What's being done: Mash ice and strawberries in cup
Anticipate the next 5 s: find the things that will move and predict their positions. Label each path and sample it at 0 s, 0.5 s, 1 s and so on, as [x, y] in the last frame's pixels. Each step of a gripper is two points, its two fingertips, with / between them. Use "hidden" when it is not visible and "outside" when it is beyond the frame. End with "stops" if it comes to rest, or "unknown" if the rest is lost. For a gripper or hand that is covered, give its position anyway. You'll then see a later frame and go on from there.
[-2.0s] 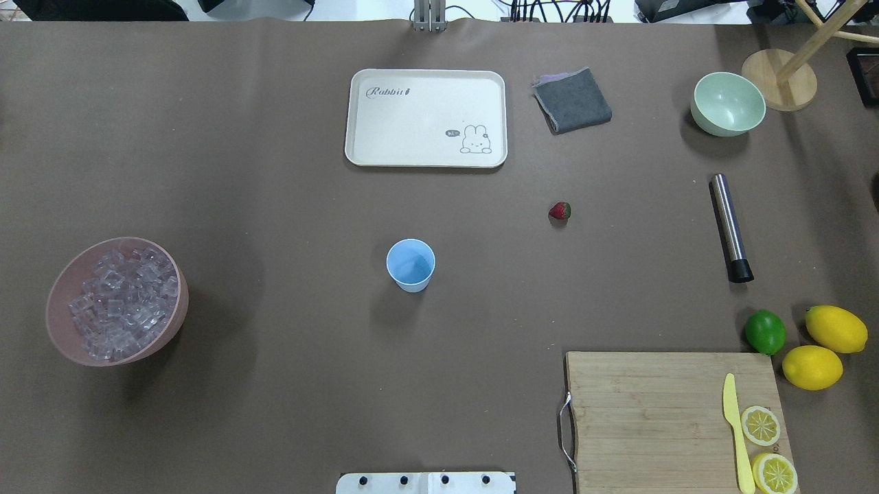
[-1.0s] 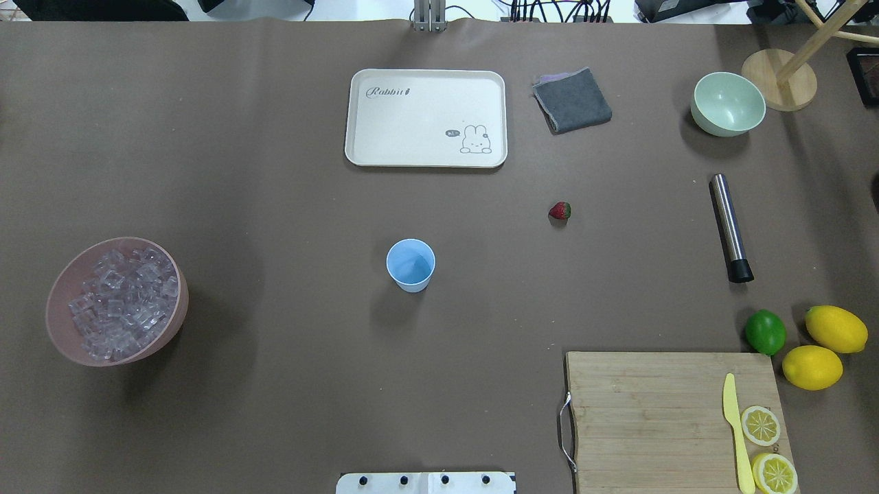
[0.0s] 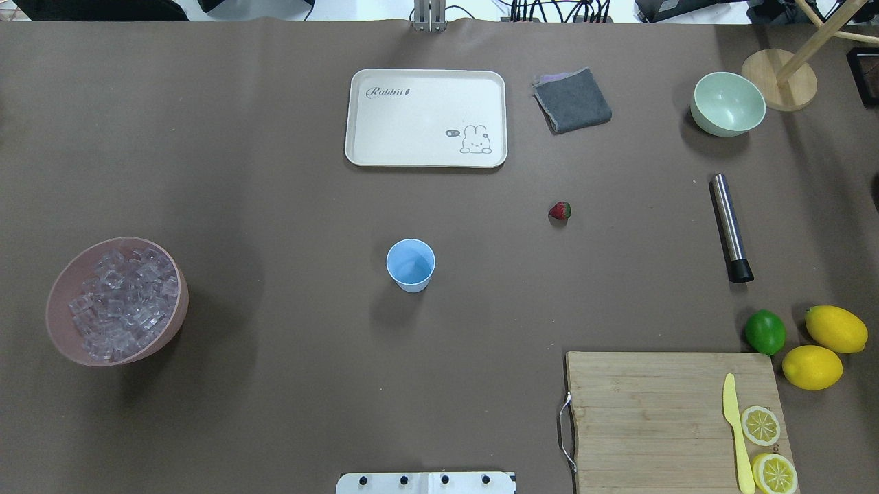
robot's left gripper: outside outside outside outside outside outside outside/[25, 177] [60, 232]/[108, 233] [107, 268]/[150, 272] [131, 282]/[161, 286] [130, 289]/[160, 292]

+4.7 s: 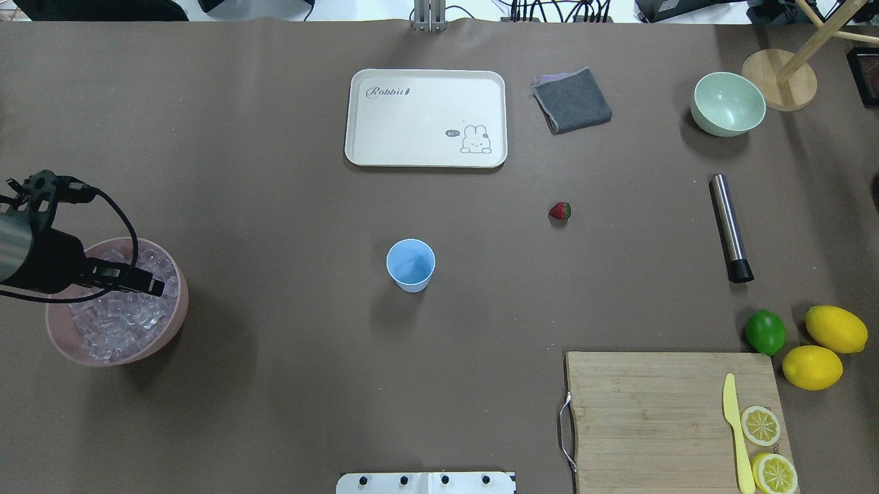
clear ice cube: [166, 290] [164, 294] [162, 298] [161, 303] [161, 306] [161, 311] [161, 316] [157, 319] [145, 310] [131, 266] [203, 214]
robot's left gripper: [132, 285]/[162, 289] [130, 291]/[160, 295] [134, 303]/[164, 307] [134, 306]/[161, 309] [135, 308]/[162, 311] [137, 310]/[163, 314] [140, 315]/[166, 318] [145, 318]/[161, 320] [136, 308]/[150, 310] [106, 262]/[119, 263] [198, 205]/[211, 202]

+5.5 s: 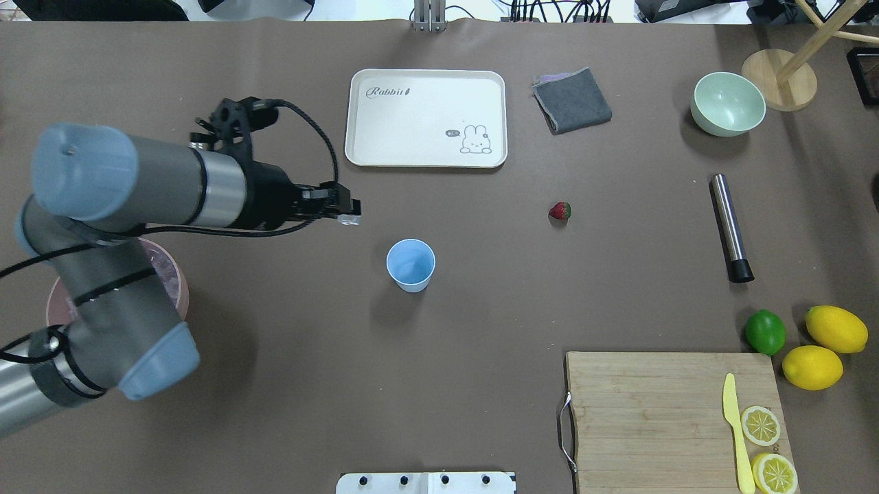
clear ice cube: [350, 217] [386, 240] [420, 263] stops
robot's left gripper: [346, 212]/[360, 209] [405, 231]/[421, 230] [408, 249]/[424, 248] [373, 237]/[417, 233] [232, 219]/[285, 224] [112, 256]/[168, 262] [86, 293]/[134, 302] [106, 317]/[138, 324] [102, 333]/[129, 340] [102, 339]/[127, 346] [106, 340]/[131, 347]

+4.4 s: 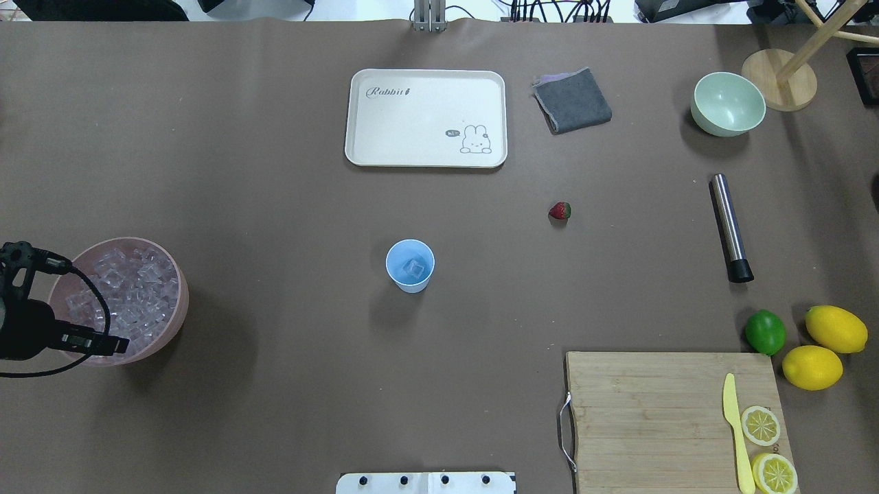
clear ice cube: [124, 339] [126, 340] [129, 340] [132, 339] [130, 337] [116, 317] [138, 278] [218, 222] [365, 219] [405, 224] [417, 251]
robot's left gripper: [102, 338]/[126, 345] [105, 340]/[130, 347] [110, 340]/[134, 347] [116, 338]/[137, 344] [120, 339]/[132, 343] [108, 325]/[120, 329] [113, 282]/[125, 285] [209, 227]/[221, 227] [356, 226]/[371, 225] [391, 235]/[405, 235] [401, 255]/[415, 255]

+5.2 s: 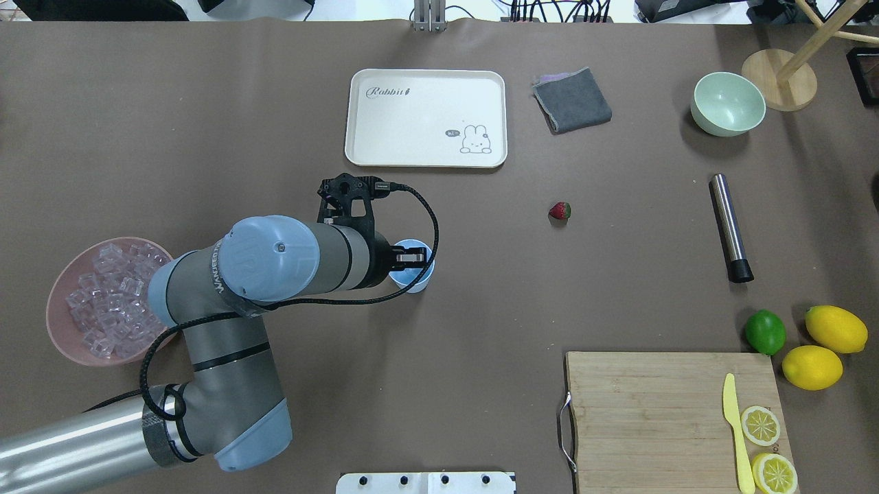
clear ice cube: [418, 258] [409, 271] stops
robot's left gripper: [402, 258]/[417, 258] [372, 245]/[421, 245] [245, 201]/[302, 206] [89, 222]/[152, 229] [65, 245]/[126, 247] [89, 268]/[145, 270] [95, 270]/[151, 274] [107, 266]/[162, 271] [105, 268]/[160, 273] [102, 268]/[156, 275] [118, 270]/[149, 274]

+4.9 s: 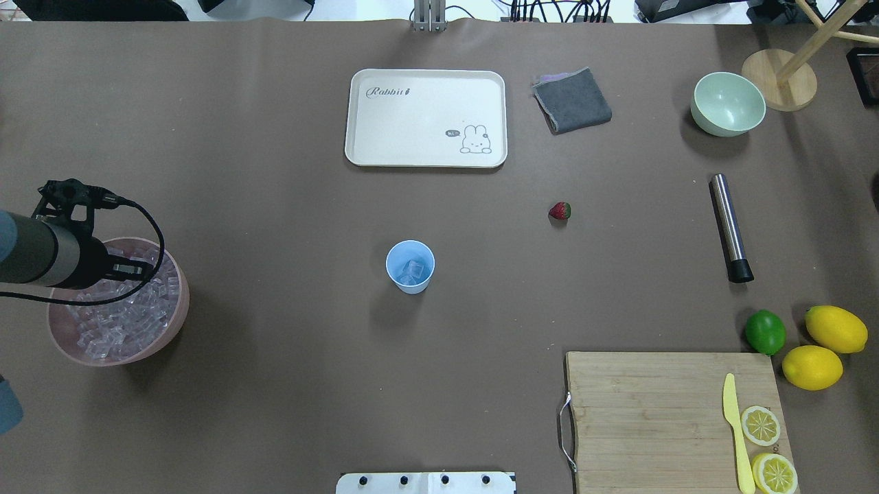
clear ice cube: [140, 263] [136, 263] [131, 263] [99, 257] [175, 215] [304, 226] [389, 246] [411, 252] [418, 256] [411, 263] [407, 266]
robot's left gripper: [116, 269]/[150, 274] [125, 270]/[145, 273] [124, 270]/[138, 273] [93, 267]/[107, 269] [161, 224]/[175, 226] [304, 230]/[319, 229] [383, 259]/[398, 259] [400, 259]/[415, 259] [404, 260]/[420, 259] [383, 256]/[438, 256] [310, 224]/[366, 230]

